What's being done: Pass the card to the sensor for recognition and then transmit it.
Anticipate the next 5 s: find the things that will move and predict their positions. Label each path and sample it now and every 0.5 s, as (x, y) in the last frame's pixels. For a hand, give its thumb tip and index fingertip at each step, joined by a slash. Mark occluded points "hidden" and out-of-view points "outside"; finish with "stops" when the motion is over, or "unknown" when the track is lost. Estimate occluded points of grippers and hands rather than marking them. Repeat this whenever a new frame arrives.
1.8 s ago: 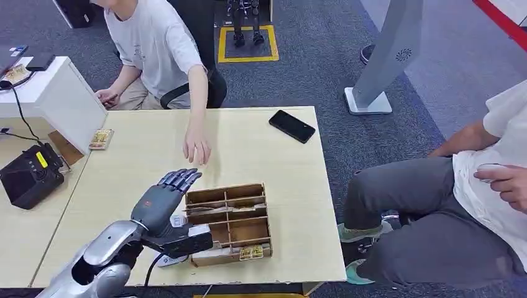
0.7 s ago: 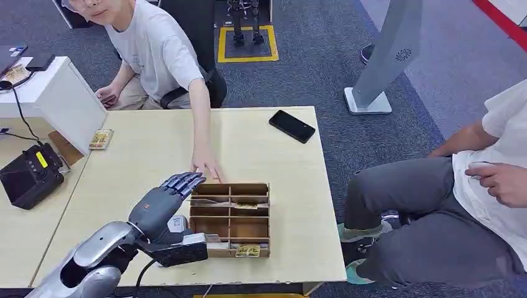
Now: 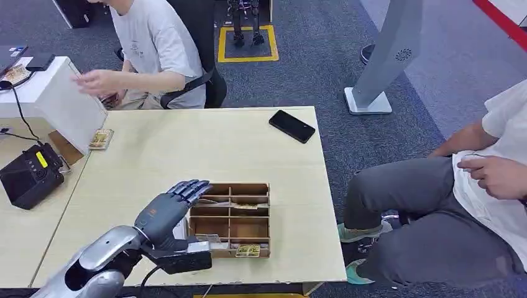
wooden compartment organizer: (230, 220) (230, 220) (230, 220) (230, 220) (230, 220) (230, 220) (230, 220) (230, 220) (230, 220) (230, 220) (226, 230)
dark glossy smartphone: (110, 100) (100, 93) (98, 86) (99, 87) stops
white handheld controller: (478, 163) (467, 168) (458, 174) (456, 176) (456, 175) (466, 165) (469, 163) (469, 163) (469, 165) (469, 166) (470, 170)
robot hand: (196, 240)/(212, 186) (203, 235)/(221, 181) (201, 232)/(220, 180) (197, 228)/(215, 180) (192, 221)/(207, 176) (189, 216)/(203, 170) (190, 212)/(205, 165) (193, 212)/(209, 166) (194, 216)/(212, 169) (195, 216)/(212, 170) (193, 213)/(203, 191)
left person's reaching hand: (85, 76)/(71, 78) outside (2, 59)/(0, 54) outside outside outside outside outside outside outside outside
left person's phone hand: (105, 97)/(110, 105) (92, 87)/(99, 97) (89, 80)/(95, 90) (90, 81)/(95, 91) stops
right person's hand: (474, 156)/(457, 164) (464, 161)/(447, 170) (456, 166)/(439, 177) (455, 168)/(437, 178) (455, 165)/(438, 177) (464, 158)/(446, 168) (468, 156)/(450, 165) (468, 156)/(449, 165) (468, 157)/(450, 167) (467, 160)/(450, 170) (469, 163)/(453, 173)

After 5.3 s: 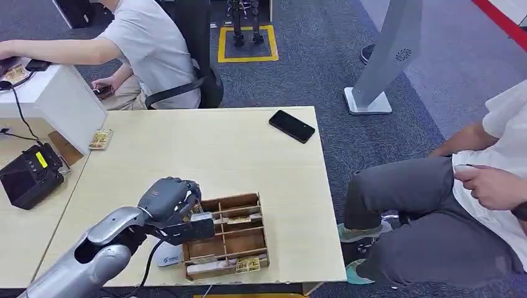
wooden compartment organizer: (223, 235) (224, 240) (224, 240) (228, 227) (232, 214) (233, 209) stops
yellow printed card: (101, 138) (101, 138) (101, 138) (101, 138) (101, 138) (101, 138) (101, 138) (174, 134) (217, 178) (213, 192) (212, 197)
dark glossy smartphone: (103, 91) (107, 97) (110, 98) (109, 92) (108, 86) (108, 86) (110, 91) (110, 94) (110, 96) stops
white handheld controller: (471, 172) (477, 170) (520, 152) hidden hidden hidden hidden hidden (519, 173) (512, 169) (502, 170)
robot hand: (192, 212)/(198, 204) (189, 212)/(196, 205) (188, 214)/(194, 207) (175, 194)/(183, 193) (163, 174)/(172, 178) (161, 186)/(173, 169) (166, 220)/(182, 164) (152, 228)/(175, 181) (178, 252)/(200, 207) (193, 266)/(215, 219) (203, 268)/(223, 219)
left person's reaching hand: (2, 60)/(0, 54) (61, 49)/(49, 43) (183, 156)/(189, 161) (199, 164)/(206, 169) (216, 171)/(222, 176) (175, 158)/(177, 164) (96, 131)/(93, 140) (170, 129)/(175, 135) (205, 175)/(208, 186) (204, 183)/(205, 197) (202, 174)/(205, 190)
left person's phone hand: (93, 85)/(98, 95) (97, 91)/(103, 100) (101, 92)/(104, 101) (103, 84)/(107, 94) (105, 76)/(109, 87) (105, 77)/(108, 88) (105, 83)/(104, 95) (103, 87)/(103, 99) (101, 91)/(104, 101) stops
right person's hand: (470, 165)/(455, 175) (475, 163)/(460, 173) (520, 147)/(508, 155) (522, 150)/(510, 157) (524, 153)/(512, 159) (525, 160)/(516, 165) (526, 169)/(521, 175) (519, 175)/(504, 181) (517, 169)/(501, 175) (510, 165)/(494, 171) (500, 164)/(484, 172)

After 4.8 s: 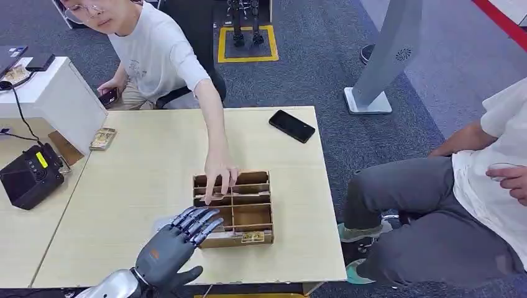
dark glossy smartphone: (109, 97) (114, 101) (117, 103) stops
white handheld controller: (505, 171) (499, 169) (493, 168) (487, 172) (479, 177) (471, 179) (464, 180) (464, 179) (464, 178) stops
robot hand: (202, 268)/(222, 220) (205, 266)/(225, 217) (208, 263)/(227, 213) (209, 254)/(225, 202) (208, 242)/(219, 189) (207, 236)/(215, 185) (208, 235)/(214, 183) (209, 235)/(215, 183) stops
left person's reaching hand: (205, 183)/(207, 203) (198, 160)/(202, 171) (191, 148)/(197, 154) (178, 173)/(187, 179) (172, 215)/(186, 222) (181, 229)/(199, 235) (185, 216)/(200, 219) (189, 182)/(200, 187) (194, 148)/(199, 155) (198, 140)/(205, 148) (195, 151)/(205, 155)
left person's phone hand: (100, 91)/(104, 101) (105, 96)/(109, 104) (108, 98)/(111, 106) (107, 99)/(111, 106) (106, 103)/(111, 108) (106, 105)/(112, 109) (106, 104)/(112, 109) (107, 104)/(112, 108) (107, 103)/(112, 108) (106, 100)/(111, 107) (109, 96)/(111, 106)
right person's hand: (502, 165)/(486, 173) (498, 163)/(481, 170) (493, 162)/(476, 169) (487, 165)/(469, 174) (481, 169)/(461, 180) (473, 171)/(453, 182) (467, 171)/(446, 182) (466, 170)/(446, 181) stops

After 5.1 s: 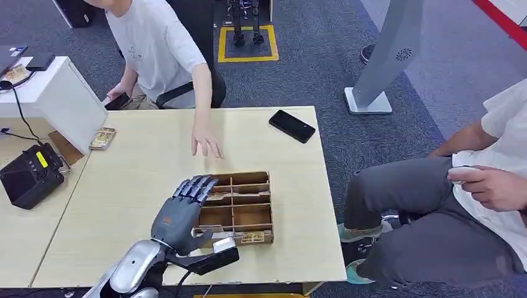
wooden compartment organizer: (233, 209) (233, 210) (233, 222) (233, 226) (233, 226) (233, 226) (232, 228) (229, 234) (229, 238) stops
yellow printed card: (212, 197) (212, 198) (212, 212) (212, 215) (212, 215) (212, 215) (212, 215) (210, 215) (209, 219) hidden hidden
white handheld controller: (466, 175) (464, 174) (462, 173) (473, 170) (476, 169) (477, 169) (478, 171) (480, 172) hidden hidden hidden
robot hand: (212, 232)/(217, 180) (209, 226)/(215, 174) (209, 222)/(214, 168) (210, 223)/(214, 168) (211, 231)/(220, 177) (209, 237)/(222, 183) (208, 232)/(220, 191) (205, 220)/(213, 207) (204, 221)/(212, 215) outside outside
left person's reaching hand: (194, 154)/(205, 156) (194, 177)/(207, 182) (194, 188)/(206, 197) (195, 189)/(207, 193) (198, 165)/(209, 174) (202, 158)/(214, 168) (202, 159)/(214, 168) (202, 159)/(213, 168) (203, 158)/(213, 167) (181, 142)/(188, 155) (153, 122)/(157, 140)
right person's hand: (468, 166)/(448, 177) (467, 165)/(447, 175) (464, 165)/(444, 175) (473, 162)/(454, 171) (475, 163)/(457, 171) (477, 163)/(460, 171) (479, 164)/(463, 173) (482, 165)/(466, 174) outside outside outside

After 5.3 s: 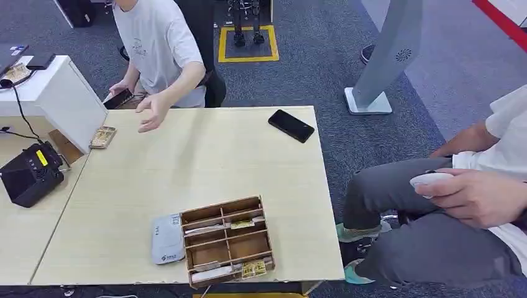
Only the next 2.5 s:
white handheld controller: (433, 183) (425, 188) (423, 192) (431, 208) (439, 223) hidden
robot hand: outside (115, 100)/(112, 86) (117, 105)/(113, 92) (117, 108)/(110, 91) (114, 111)/(100, 84) (109, 120)/(86, 81)
left person's reaching hand: (137, 110)/(138, 131) (116, 103)/(115, 122) (117, 111)/(117, 129) (127, 118)/(130, 135) (122, 121)/(125, 136) (101, 128)/(100, 142)
right person's hand: (435, 170)/(415, 189) (425, 175)/(406, 195) (422, 179)/(404, 199) (427, 195)/(411, 216) (431, 209)/(417, 231) outside

